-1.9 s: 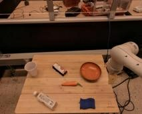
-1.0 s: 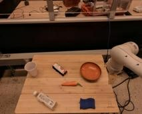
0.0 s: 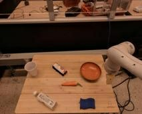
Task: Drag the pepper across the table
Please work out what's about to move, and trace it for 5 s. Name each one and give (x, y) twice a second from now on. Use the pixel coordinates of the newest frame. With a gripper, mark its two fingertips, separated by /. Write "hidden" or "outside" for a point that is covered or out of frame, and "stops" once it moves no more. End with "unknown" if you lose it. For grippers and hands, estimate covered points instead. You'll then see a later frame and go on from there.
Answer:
robot's right gripper: (107, 84)/(103, 67) (102, 84)/(96, 67) (96, 84)/(90, 68) (95, 85)/(88, 69) (93, 85)/(85, 70) (91, 86)/(83, 71) (90, 86)/(81, 72) (89, 86)/(79, 72) (89, 87)/(78, 73) (89, 87)/(77, 74) (88, 86)/(76, 74)

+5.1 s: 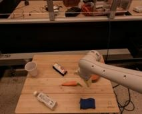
robot's right gripper: (88, 86)/(76, 75) (88, 85)/(75, 75) (88, 85)/(74, 75) (88, 84)/(74, 76) (88, 85)/(74, 78) (88, 85)/(73, 79) (88, 84)/(73, 80) (87, 85)/(72, 81) (86, 85)/(71, 81) (86, 85)/(71, 82) (86, 86)/(71, 83)

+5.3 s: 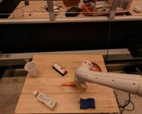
robot's right gripper: (86, 86)/(72, 83) (86, 87)/(74, 84) (81, 85)/(78, 84) (78, 86)/(77, 86) (81, 87)/(74, 85) (82, 88)/(69, 82) (80, 88)/(67, 80) (79, 88)/(67, 79) (79, 88)/(67, 79) (79, 89)/(68, 80) (79, 89)/(69, 80)

